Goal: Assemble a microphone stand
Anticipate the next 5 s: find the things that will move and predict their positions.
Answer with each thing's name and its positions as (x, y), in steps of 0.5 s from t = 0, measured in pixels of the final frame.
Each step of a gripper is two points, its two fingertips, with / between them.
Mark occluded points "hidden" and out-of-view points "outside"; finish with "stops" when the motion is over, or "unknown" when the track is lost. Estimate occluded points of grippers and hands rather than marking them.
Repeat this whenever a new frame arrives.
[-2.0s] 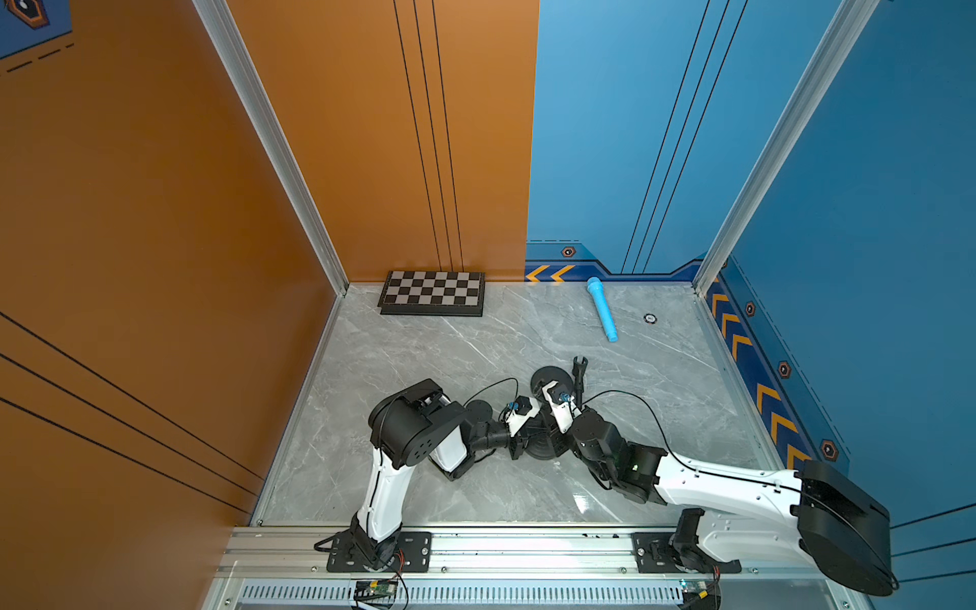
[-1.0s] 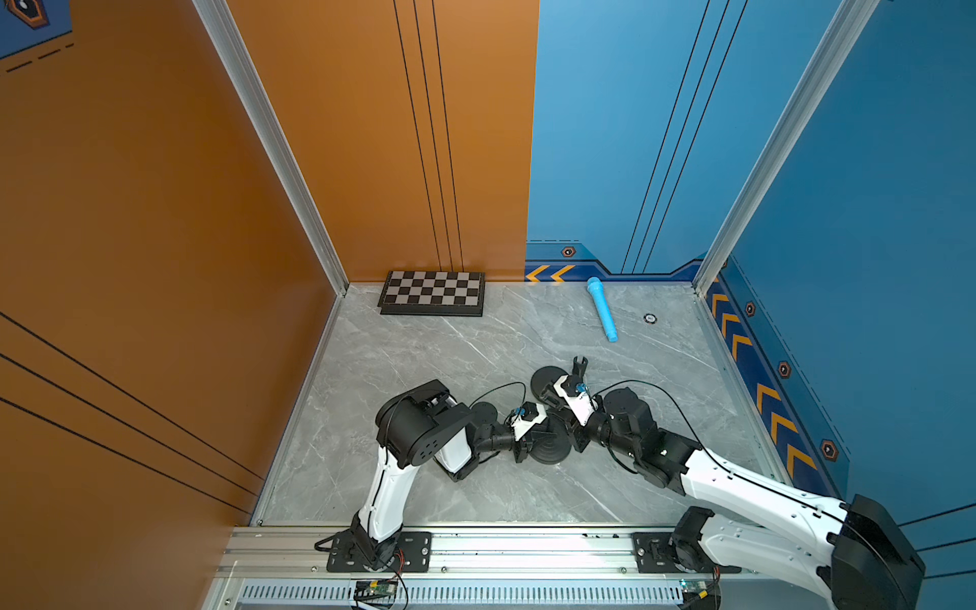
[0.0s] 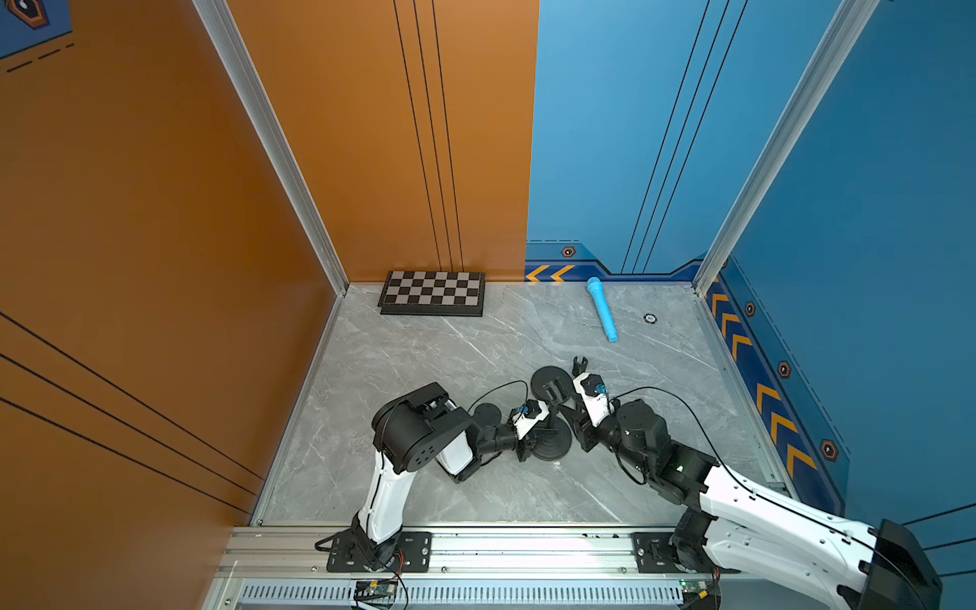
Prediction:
robot's right gripper: (559, 407)/(571, 397) (550, 423)/(557, 405) (544, 405)/(546, 399) (534, 402)/(540, 397) (531, 408)/(543, 399) (536, 408)/(541, 398) (538, 404)/(547, 400) (536, 409)/(552, 399) (548, 412)/(560, 396) (542, 404)/(550, 391) (537, 400)/(543, 394)

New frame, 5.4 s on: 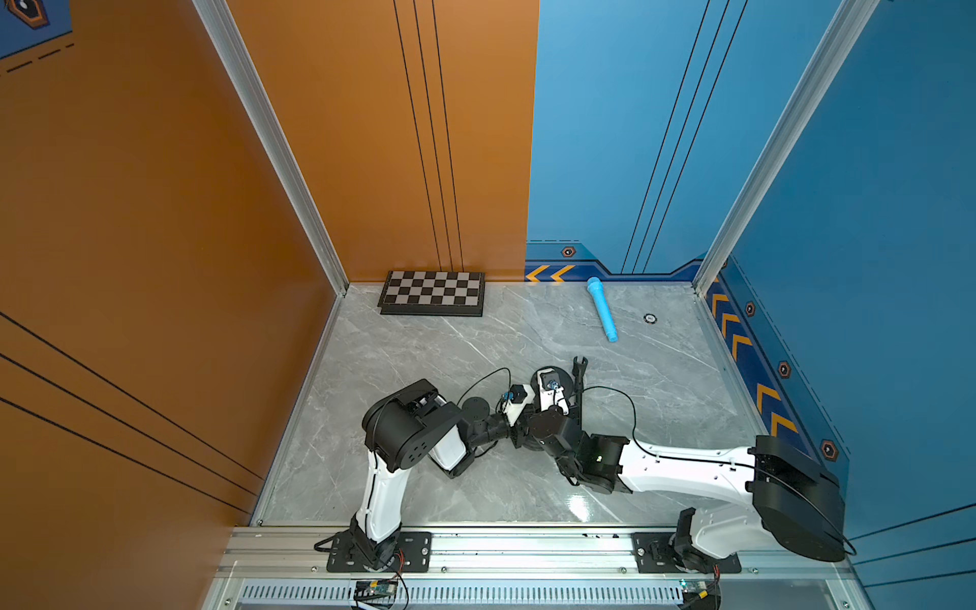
robot's right gripper: (536, 395)/(545, 393) (534, 415)/(546, 399) (537, 407)/(543, 393) (534, 402)/(538, 396) (538, 399)/(547, 396) (552, 400)/(568, 386) (540, 407)/(550, 391) (536, 402)/(543, 397) (537, 404)/(551, 395) (539, 400)/(548, 387) (543, 400)/(551, 397)

